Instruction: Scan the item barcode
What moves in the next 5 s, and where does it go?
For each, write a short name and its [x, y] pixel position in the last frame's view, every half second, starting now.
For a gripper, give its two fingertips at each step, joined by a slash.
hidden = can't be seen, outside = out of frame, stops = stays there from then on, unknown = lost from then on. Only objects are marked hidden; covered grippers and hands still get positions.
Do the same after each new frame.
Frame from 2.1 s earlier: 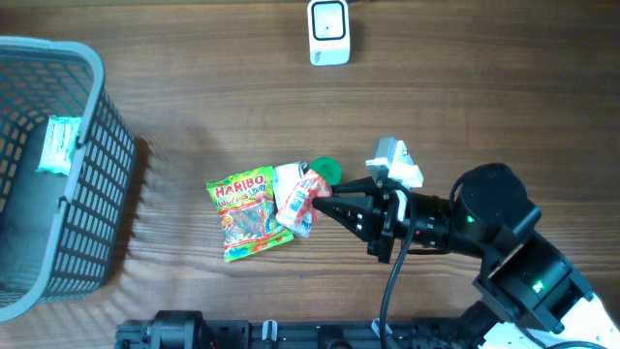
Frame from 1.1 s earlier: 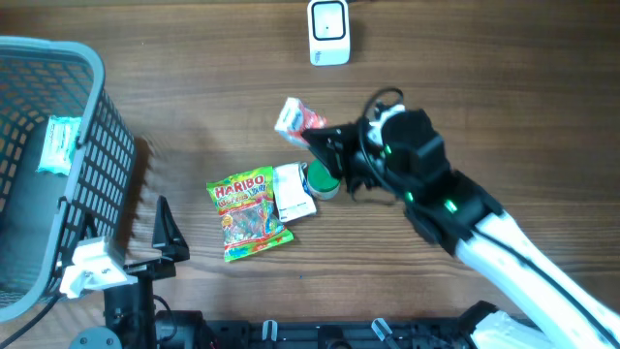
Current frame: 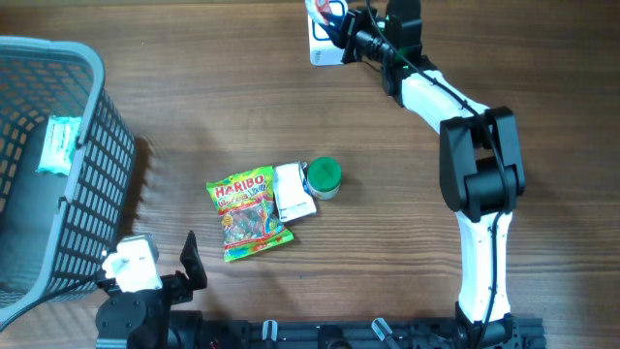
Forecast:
small red and white packet: [321, 8] hidden hidden hidden hidden [580, 153] stops
small jar with green lid: [324, 178] [324, 178] [324, 178] [324, 178] [324, 178] [324, 178] [324, 178] [324, 178] [324, 178] [329, 174] [367, 184]
robot's right gripper: [321, 18]/[320, 21] [328, 26]/[329, 28] [411, 32]/[412, 34] [589, 134]/[589, 137] [578, 134]/[584, 174] [497, 81]/[522, 124] [374, 154]/[417, 175] [350, 154]/[369, 201] [323, 154]/[328, 198] [316, 167]/[334, 187] [353, 189]/[380, 178]

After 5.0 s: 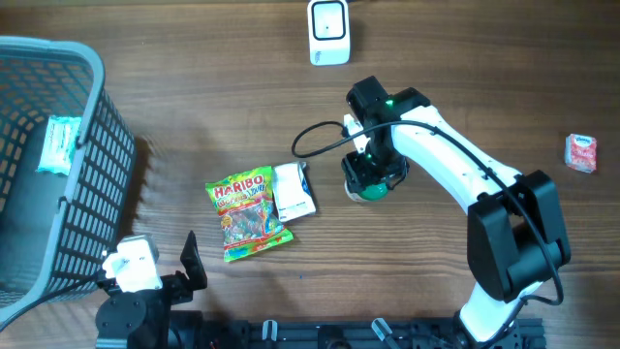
small jar with green lid: [367, 184] [371, 183] [371, 183] [369, 187] [368, 178] [368, 176] [367, 178] [354, 180] [339, 110] [331, 10] [400, 46]
robot's right gripper: [353, 189]/[380, 178] [364, 165]/[399, 200] [358, 155]/[361, 198] [366, 173]/[374, 200] [349, 177]/[392, 167] [345, 179]/[389, 182] [360, 188]/[390, 190] [338, 202]/[369, 207] [323, 77]/[353, 79] [311, 2]/[339, 3] [381, 12]/[410, 19]

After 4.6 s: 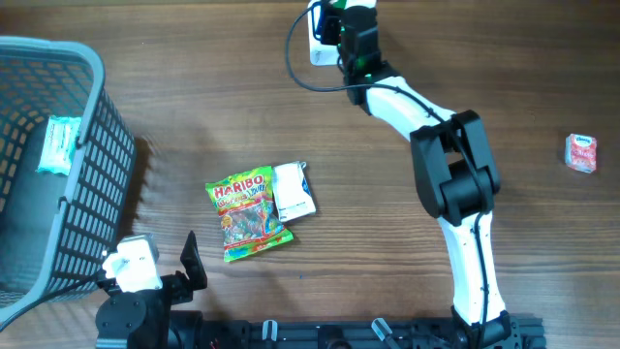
small jar with green lid: [335, 8] [424, 60] [512, 112] [542, 129] stops
white pouch with blue edge: [294, 192] [294, 192] [294, 192] [294, 192] [294, 192] [294, 192] [294, 192] [297, 192] [323, 185] [362, 169] [372, 164]
robot's left gripper: [132, 247]/[189, 237] [132, 247]/[189, 237] [132, 247]/[189, 237] [132, 247]/[189, 237] [132, 247]/[189, 237] [149, 216]/[207, 218] [113, 172]/[174, 160] [40, 155]/[97, 116] [34, 166]/[63, 118] [5, 159]/[33, 112] [30, 152]/[73, 128]
robot's right gripper: outside/[353, 3] [452, 28]/[481, 40] [521, 117]/[546, 134] [519, 129]/[553, 160] [356, 92]/[407, 96] [291, 171]/[342, 162] [286, 183]/[328, 180] [274, 197]/[317, 190] [305, 195]/[340, 193] [342, 176]/[374, 178] [346, 141]/[390, 140]

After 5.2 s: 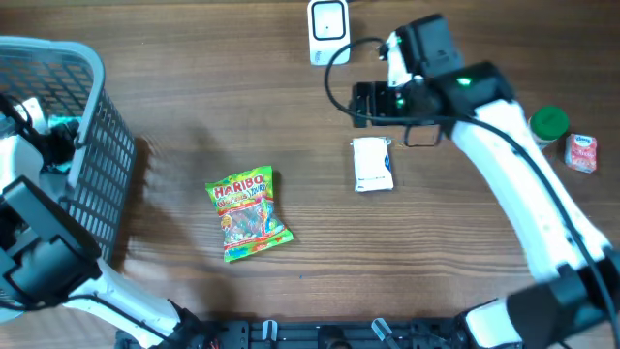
white pouch with blue edge: [372, 164] [372, 164] [372, 164] [372, 164] [372, 164] [372, 164] [365, 153] [357, 139] hidden hidden hidden
teal wipes packet: [59, 144] [50, 130] [187, 89] [304, 160] [301, 172] stops
robot's left gripper: [45, 159]/[87, 140] [47, 142]/[53, 139] [185, 106]/[191, 106] [287, 169]/[313, 168] [162, 161]/[224, 157] [124, 219]/[188, 214] [124, 219]/[188, 214] [17, 181]/[92, 163] [9, 225]/[93, 203] [24, 245]/[108, 226] [24, 245]/[108, 226]
robot's right gripper: [351, 109]/[399, 108] [380, 115]/[431, 120] [434, 116]/[485, 132] [434, 117]/[484, 132] [384, 141]/[431, 148] [352, 150]/[395, 153] [361, 168]/[384, 169] [345, 133]/[355, 138] [356, 102]/[372, 98] [371, 7]/outside outside

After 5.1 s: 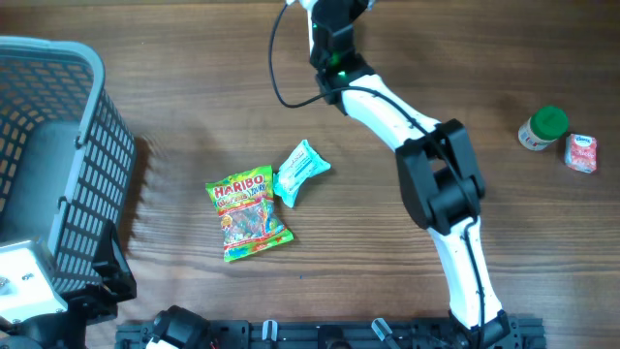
white pouch with blue edge: hidden [324, 4] [323, 3] hidden hidden [528, 86] stops
teal wipes packet: [301, 172] [301, 172] [301, 172] [301, 172] [301, 172] [301, 172] [301, 172] [297, 175] [282, 142] [276, 126] [283, 105]
robot's right gripper: outside [309, 8]/outside [311, 4]/outside outside [488, 58]/[509, 61] [440, 29]/[482, 49] [277, 126]/[311, 159] [294, 170]/[307, 180] [283, 134]/[288, 133] [258, 125]/[260, 131] [272, 101]/[275, 112]

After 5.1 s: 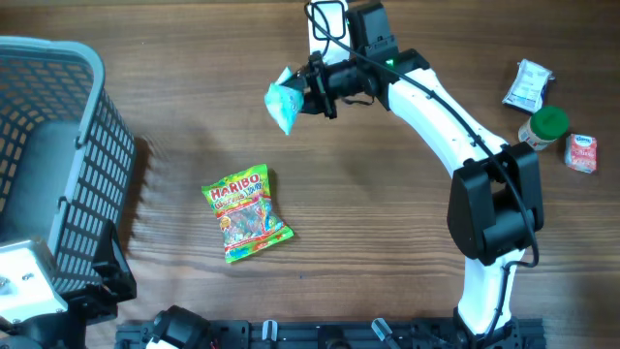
teal wipes packet: [285, 101] [326, 61] [325, 21] [425, 28] [544, 81] hidden hidden hidden [567, 113] stops
green Haribo candy bag: [246, 212] [246, 212] [246, 212] [246, 212] [246, 212] [246, 212] [244, 213] [242, 215] [253, 209] [271, 198] [264, 198]
robot's right gripper: [271, 96]/[274, 106] [338, 43]/[343, 50] [339, 8]/[341, 16] [387, 11]/[388, 20] [558, 86]/[554, 95] [566, 86]/[554, 102] [537, 30]/[520, 77] [253, 145]/[299, 152] [261, 226]/[262, 226] [270, 194]/[271, 195] [264, 201]/[265, 202]

